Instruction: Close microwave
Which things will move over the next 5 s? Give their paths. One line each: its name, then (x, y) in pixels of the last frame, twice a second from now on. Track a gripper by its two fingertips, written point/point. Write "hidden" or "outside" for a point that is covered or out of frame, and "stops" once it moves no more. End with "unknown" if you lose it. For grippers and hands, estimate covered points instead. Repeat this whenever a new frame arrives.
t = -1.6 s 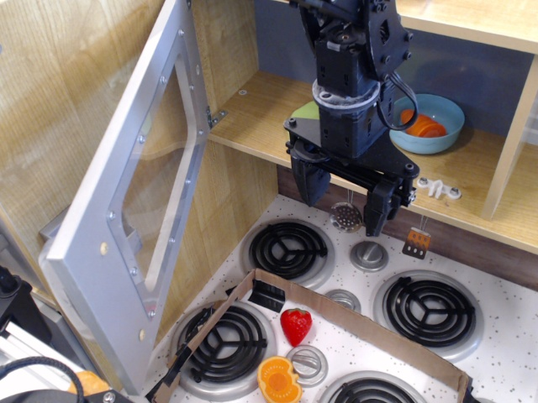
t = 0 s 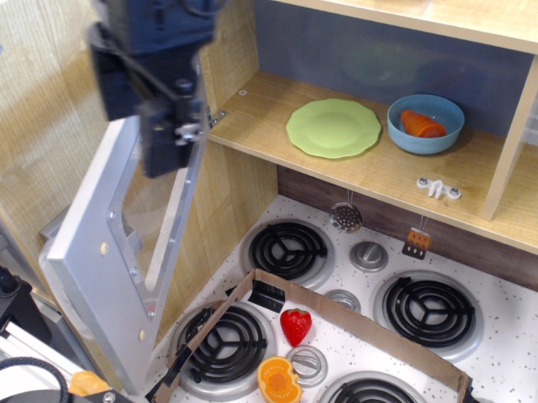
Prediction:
grey microwave door: (137, 191) (137, 191) (137, 191) (148, 193) (190, 191) (241, 184) (303, 160) (328, 142) (344, 128) (352, 118) (355, 110)
black robot gripper: (115, 119)/(157, 175) (28, 119)/(66, 185) (0, 151)/(19, 217) (18, 165)/(53, 227) (85, 150)/(122, 205) (161, 134)/(199, 183) (240, 144)/(279, 187) (272, 129)/(311, 171) (293, 116)/(334, 156) (310, 106)/(353, 145) (326, 97)/(371, 136)

